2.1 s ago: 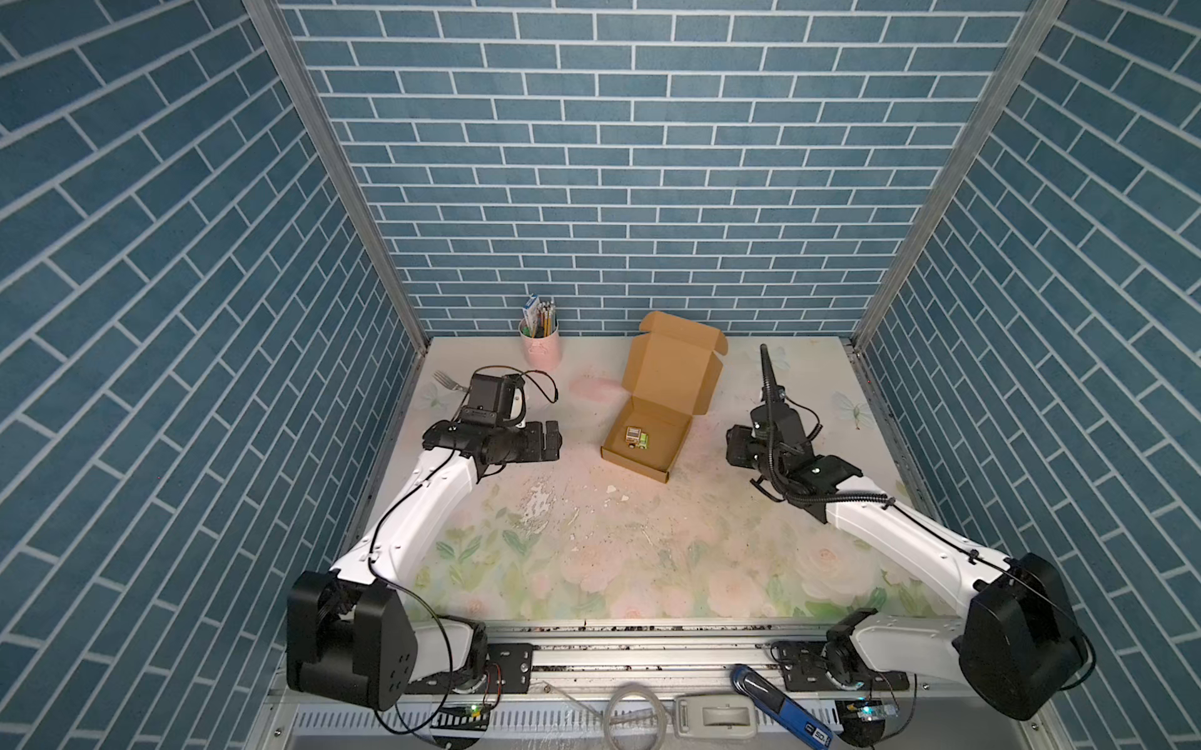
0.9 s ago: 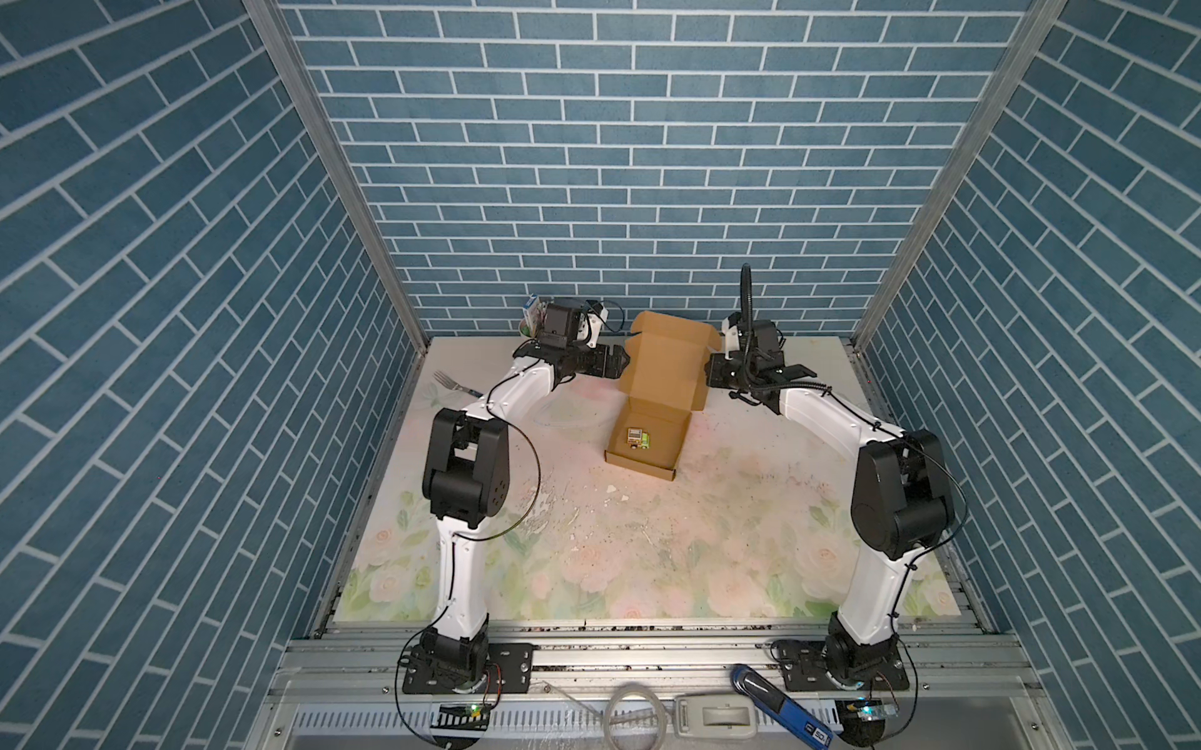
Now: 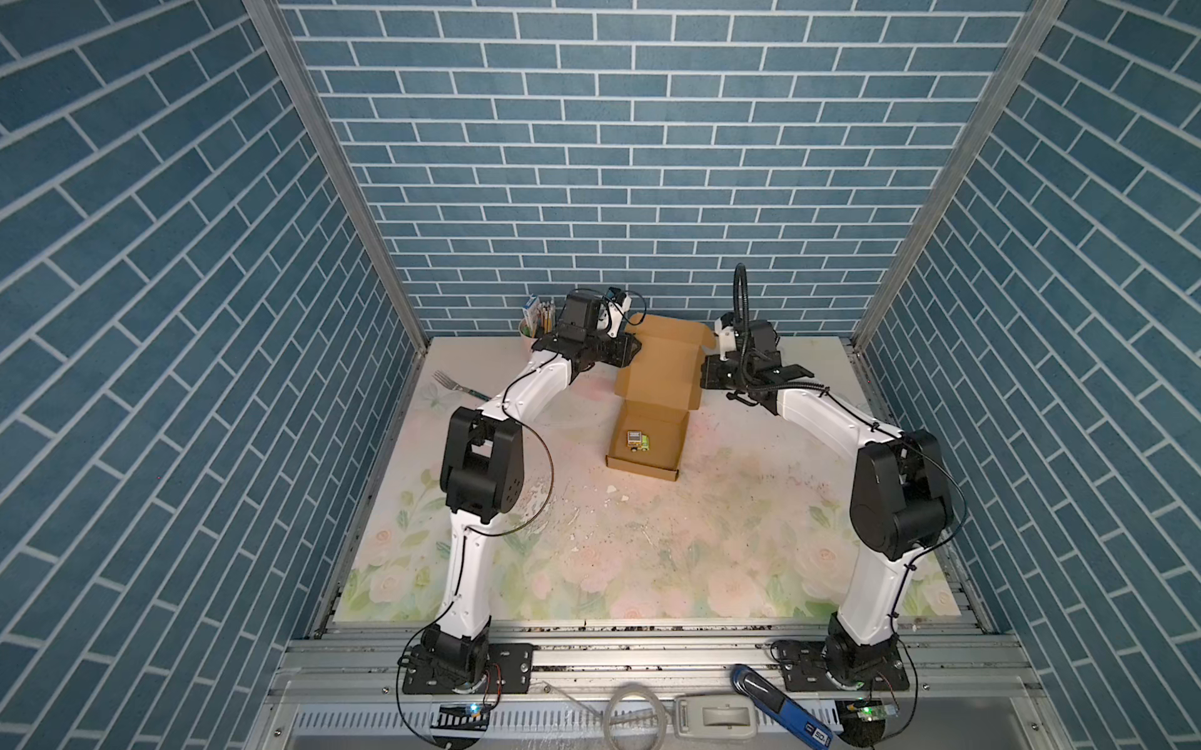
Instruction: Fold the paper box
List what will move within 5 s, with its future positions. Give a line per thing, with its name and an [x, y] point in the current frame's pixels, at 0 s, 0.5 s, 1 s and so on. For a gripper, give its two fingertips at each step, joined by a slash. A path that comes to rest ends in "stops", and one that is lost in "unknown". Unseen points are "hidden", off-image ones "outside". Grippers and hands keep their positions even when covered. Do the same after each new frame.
brown cardboard box: [659, 397] [655, 399] [653, 402] [654, 405] [655, 409] [654, 410] [652, 414] [651, 417] stops
robot's left gripper: [625, 340]/[640, 345] [625, 353]/[629, 354] [613, 355]/[622, 357] [611, 372]/[618, 373] [615, 373]/[615, 373] [610, 375]/[610, 375] [608, 389]/[609, 389] stops
robot's right gripper: [701, 367]/[701, 367] [694, 367]/[694, 367] [690, 374]/[690, 374] [696, 377]/[696, 377] [694, 375]/[694, 375] [689, 376]/[698, 373] [689, 374]/[706, 368] [689, 376]/[707, 369] [688, 377]/[700, 373] stops

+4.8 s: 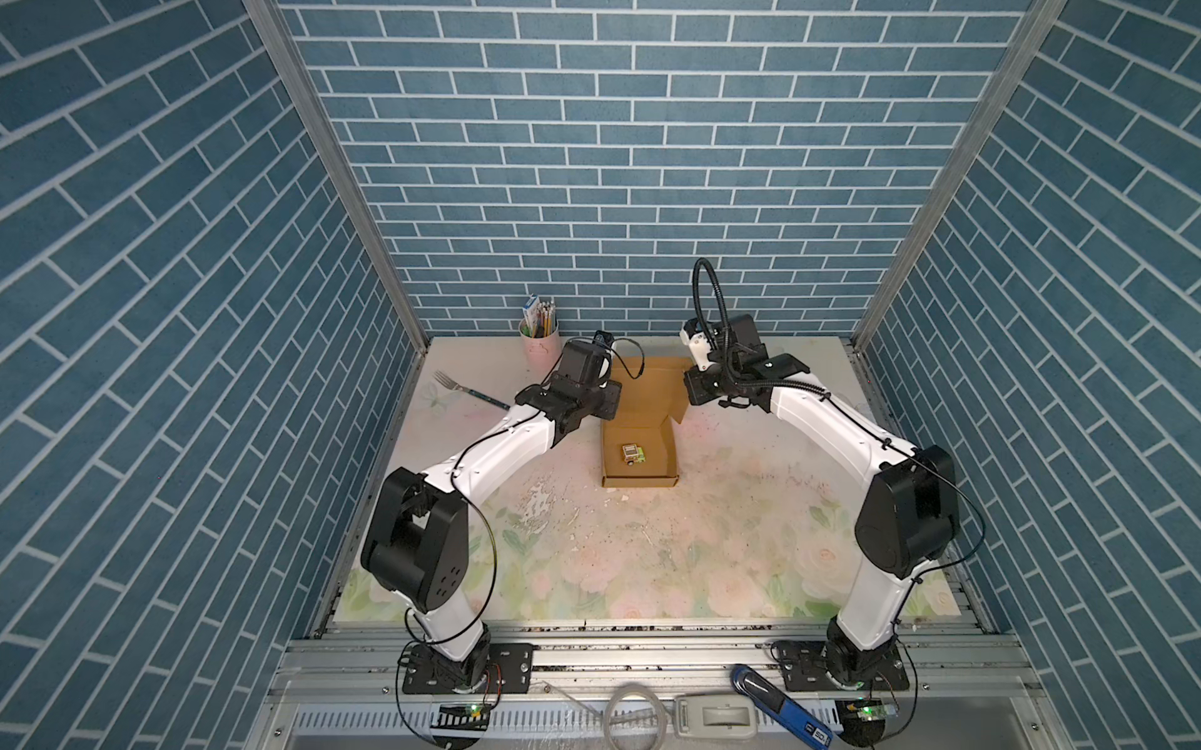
brown cardboard box: [644, 420] [643, 425] [642, 430] [642, 435] [645, 449] [649, 462] [652, 475] [658, 482] [662, 486] [662, 491] [656, 483]
small green and white item: [632, 452] [641, 454] [650, 456] [659, 457] [661, 466] [664, 475] [667, 481] [670, 483] [672, 484] [674, 487] hidden
robot's left gripper: [608, 388]/[609, 388] [604, 384]/[605, 385] [606, 391]/[607, 391] [604, 402]/[605, 402] [608, 416]/[609, 417] [611, 428]/[612, 428] [613, 444]/[614, 444] [619, 461]/[620, 461] [622, 476]/[625, 477] [596, 506]/[618, 507] [570, 517]/[597, 515]
robot's right gripper: [685, 382]/[685, 382] [683, 386]/[683, 386] [684, 386]/[684, 386] [681, 395]/[681, 395] [685, 410]/[686, 410] [689, 425]/[690, 425] [693, 441]/[693, 441] [697, 458]/[697, 458] [703, 469]/[703, 469] [709, 478]/[709, 478] [713, 490]/[713, 490]

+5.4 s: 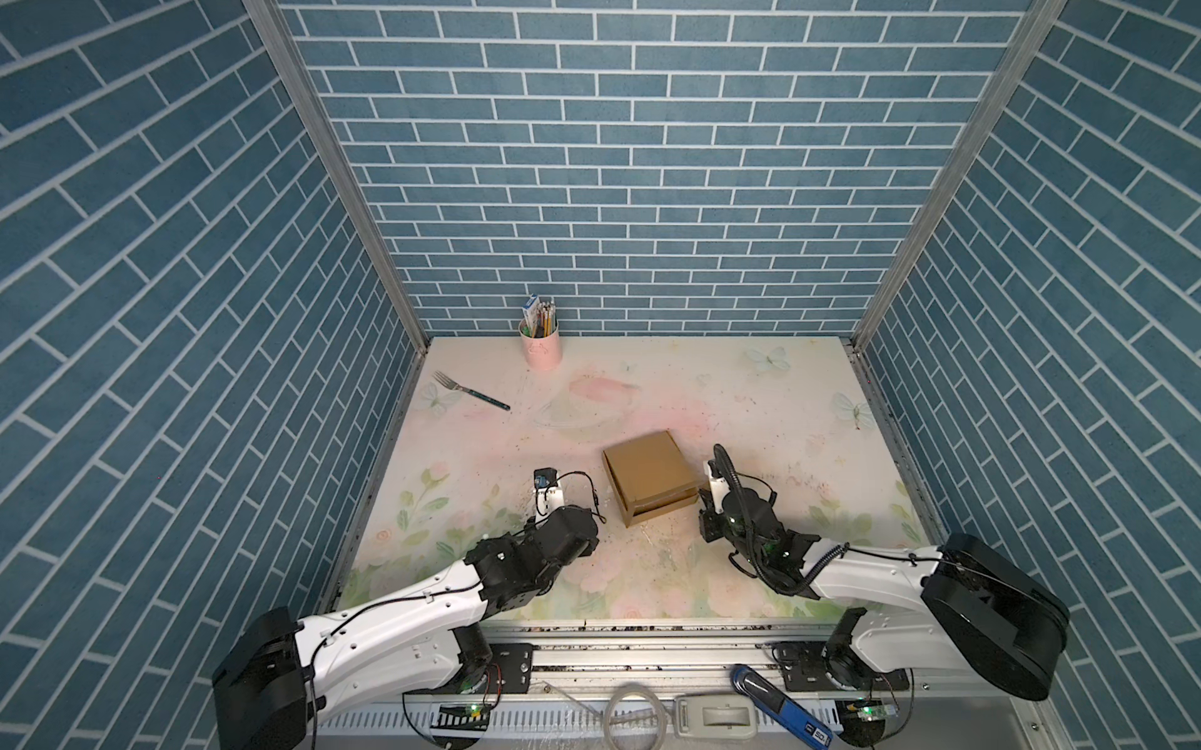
robot's left gripper: [560, 517]/[590, 513] [550, 513]/[587, 505] [550, 509]/[589, 500] [576, 487]/[614, 482] [595, 470]/[634, 467] [566, 476]/[602, 466] [553, 498]/[588, 487] [575, 473]/[608, 465] [572, 478]/[604, 469] [564, 476]/[597, 465] [578, 471]/[610, 458]
robot's right gripper: [701, 492]/[701, 492] [688, 496]/[698, 492] [702, 505]/[723, 497] [727, 523]/[748, 517] [721, 484]/[743, 482] [706, 456]/[726, 457] [698, 459]/[716, 462] [688, 464]/[705, 467] [693, 464]/[710, 467] [714, 470]/[731, 472] [714, 467]/[729, 469]

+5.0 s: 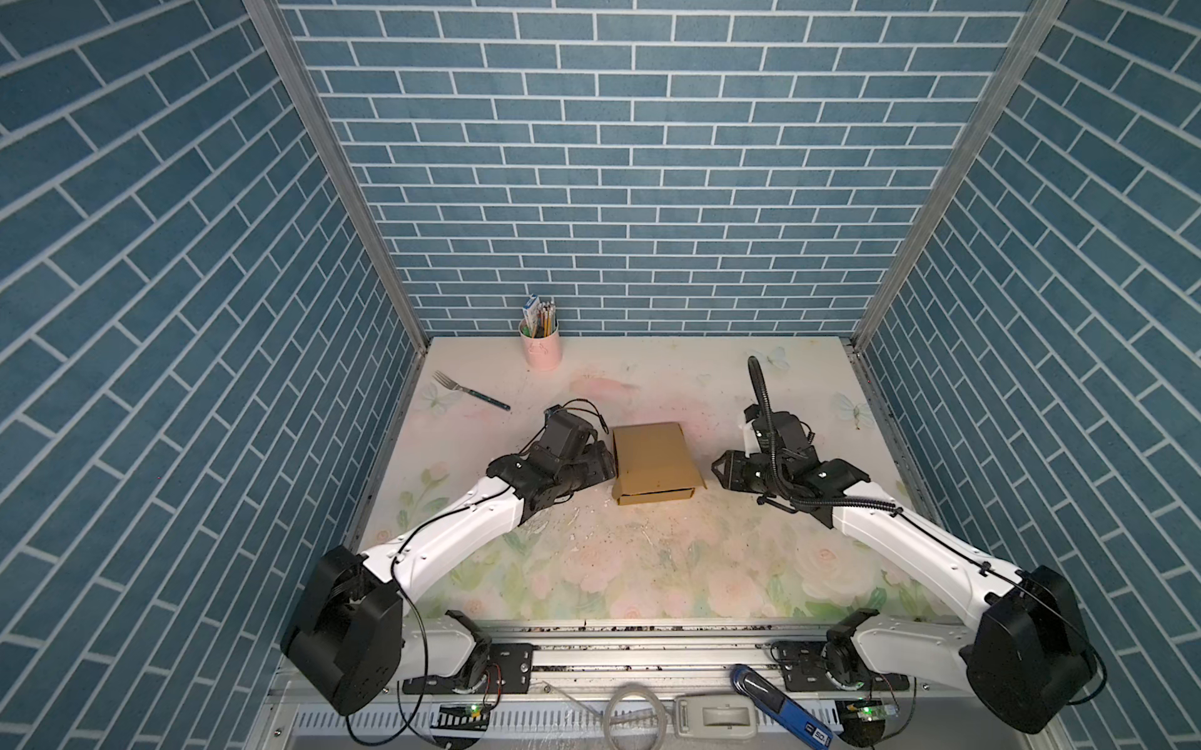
robot's left gripper: [580, 472]/[612, 459] [595, 485]/[628, 475] [595, 484]/[628, 474] [608, 489]/[640, 481] [610, 487]/[641, 478] [604, 484]/[637, 475] [586, 487]/[618, 476] [596, 489]/[625, 481] [609, 493]/[635, 487] [598, 479]/[626, 475] [594, 472]/[622, 469]
robot's right gripper: [713, 467]/[728, 469] [707, 470]/[722, 472] [694, 476]/[708, 477] [691, 479]/[701, 479] [691, 481]/[701, 481] [692, 482]/[702, 482] [679, 485]/[689, 485] [678, 486]/[688, 486] [684, 486]/[694, 486] stops

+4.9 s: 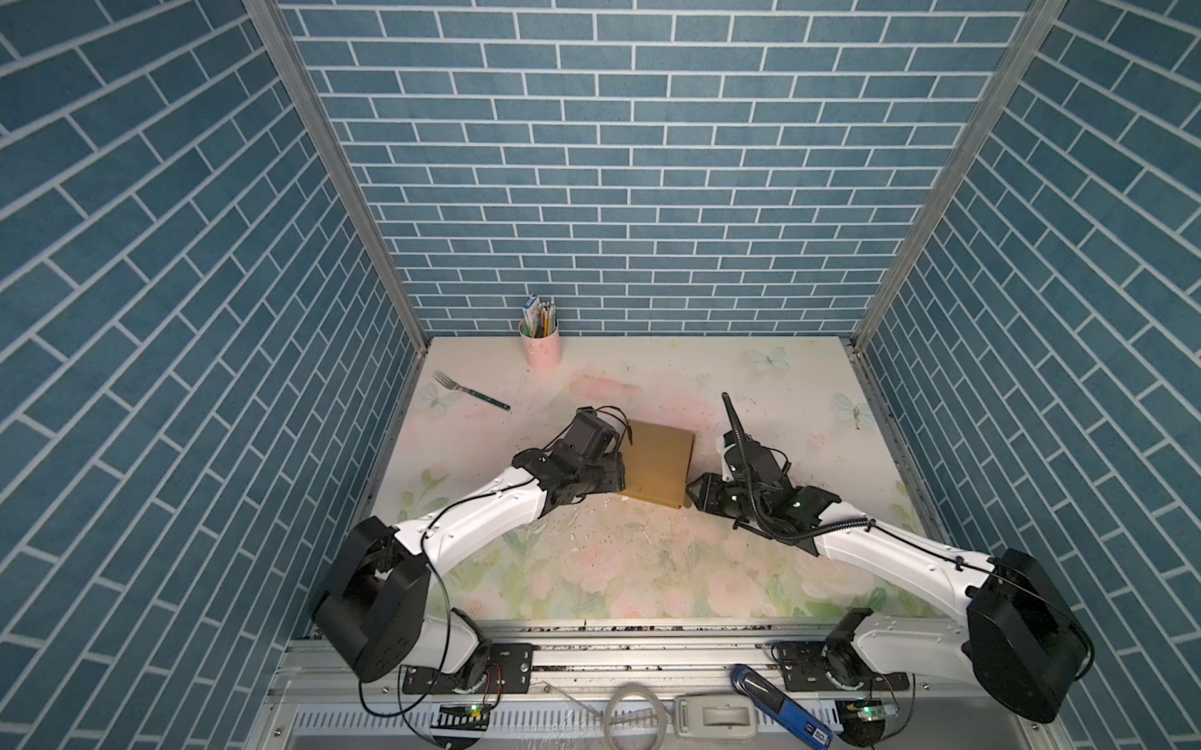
robot's left gripper: [594, 473]/[623, 470] [604, 470]/[631, 468] [620, 476]/[648, 475] [617, 479]/[645, 478] [616, 482]/[643, 480] stops

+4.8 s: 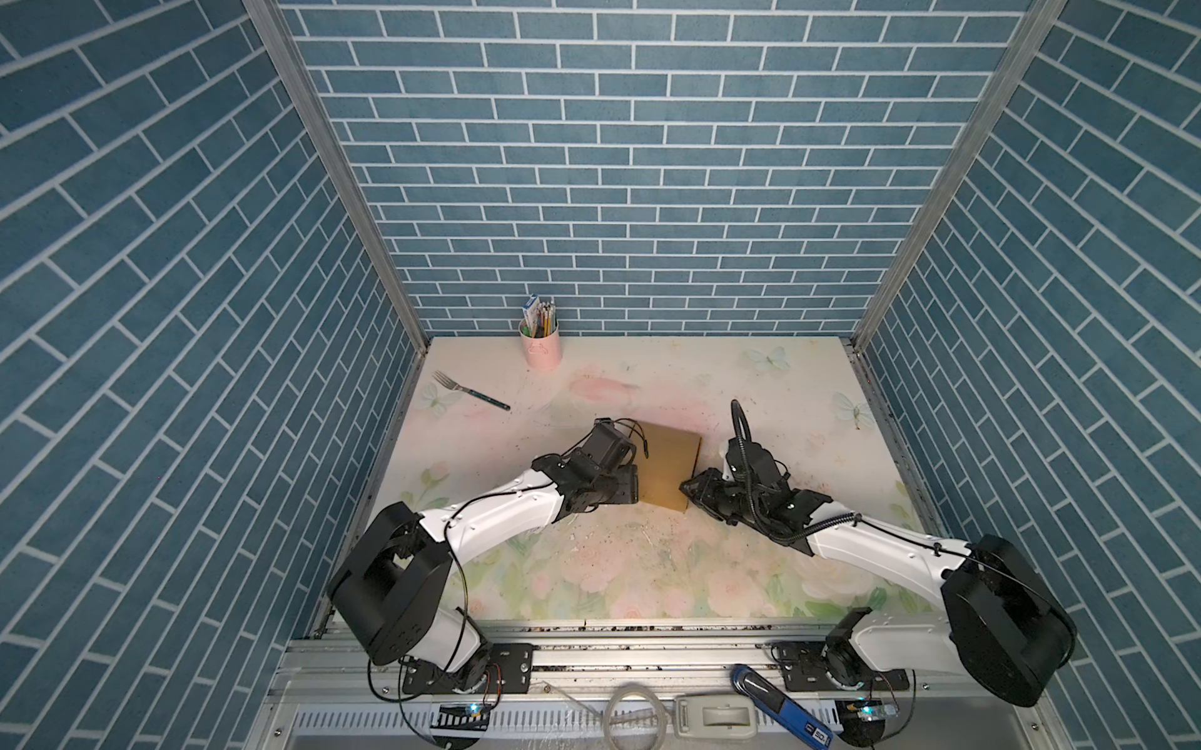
robot's left gripper: [606, 484]/[637, 483] [609, 483]/[639, 483] [610, 483]/[640, 483] [610, 483]/[640, 482] [613, 482]/[643, 481] [616, 487]/[646, 487] [628, 495]/[658, 496] stops
robot's right gripper: [681, 487]/[689, 493] [680, 485]/[688, 491] [681, 486]/[688, 492] [679, 486]/[685, 492] [671, 469]/[678, 475] [691, 479]/[699, 485] [711, 490]/[722, 500] [696, 476]/[707, 490] [697, 463]/[707, 477] [703, 473]/[714, 487] [688, 477]/[700, 491]

